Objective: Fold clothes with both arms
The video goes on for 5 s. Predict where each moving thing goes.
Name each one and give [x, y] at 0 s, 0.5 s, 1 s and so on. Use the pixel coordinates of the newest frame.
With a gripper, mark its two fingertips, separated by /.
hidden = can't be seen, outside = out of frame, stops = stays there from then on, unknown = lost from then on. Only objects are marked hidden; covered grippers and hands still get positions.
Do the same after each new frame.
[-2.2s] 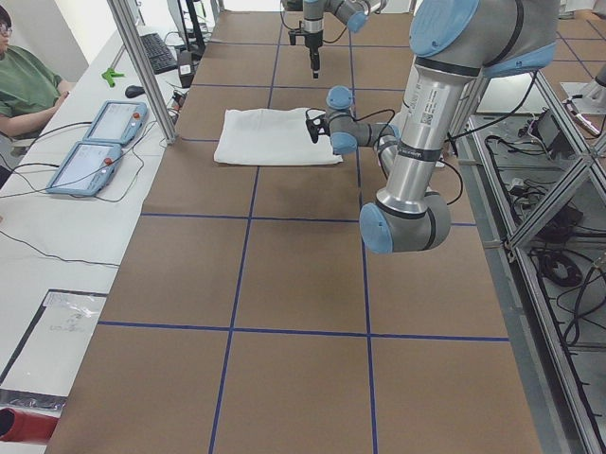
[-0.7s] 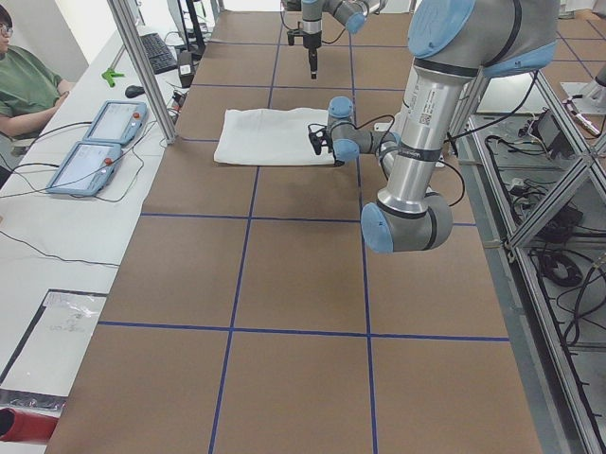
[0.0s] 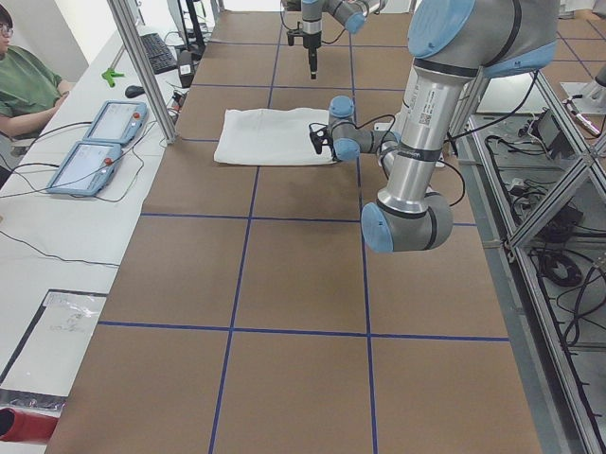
robot's right gripper: [314, 80]/[313, 71] [314, 81]/[314, 72] [324, 95]/[328, 86] [332, 111]/[339, 101] [329, 118]/[338, 107] [329, 122]/[337, 110] [330, 123]/[338, 112] [334, 125]/[341, 113] [334, 125]/[342, 113] [335, 125]/[342, 115] [336, 124]/[339, 118]

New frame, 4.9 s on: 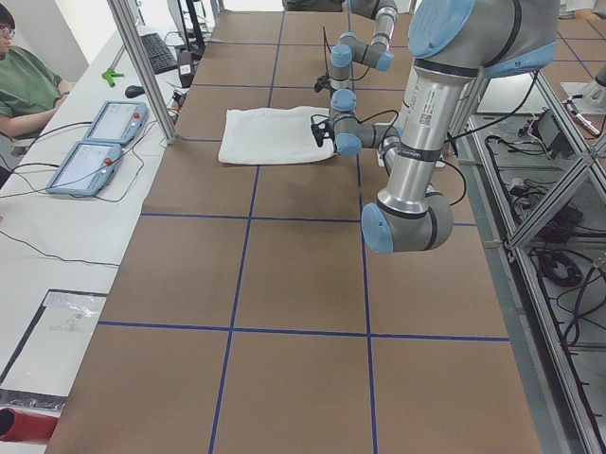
white cloth: [280, 136] [280, 136] [280, 135] [283, 135] [292, 138] [301, 141] [308, 143] [302, 143] [297, 144] stops
robot's left gripper: [336, 152]/[336, 151] [336, 151]/[336, 150] [336, 149]/[336, 148] [339, 141]/[339, 140] [366, 133]/[366, 132] [378, 128]/[377, 127] [342, 126]/[342, 125] [304, 134]/[303, 133] [292, 140]/[291, 139] [285, 146]/[284, 145] [283, 148]/[282, 147]
robot's right gripper: [335, 124]/[340, 117] [335, 122]/[337, 119] [333, 119]/[333, 119] [336, 115]/[336, 114] [357, 106]/[357, 106] [362, 104]/[362, 103] [326, 100]/[327, 100] [292, 108]/[293, 107] [280, 115]/[280, 115] stops

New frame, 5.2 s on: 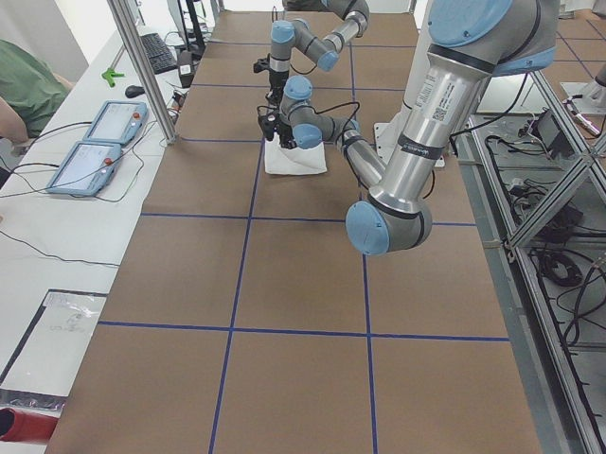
robot's left gripper: [282, 147]/[282, 146] [283, 148]/[280, 143] [279, 155]/[270, 137] [268, 167]/[261, 145] [244, 209]/[246, 185] [224, 253]/[236, 228] [240, 296]/[261, 270] [245, 328]/[264, 299] [251, 328]/[265, 297] [260, 320]/[270, 287] [260, 322]/[270, 289]
robot's right gripper: [276, 113]/[277, 113] [273, 114]/[280, 110] [269, 112]/[282, 104] [261, 95]/[271, 86] [256, 57]/[261, 48] [273, 25]/[272, 17] [292, 12]/[289, 5] [299, 10]/[297, 3] [300, 10]/[301, 3] stops

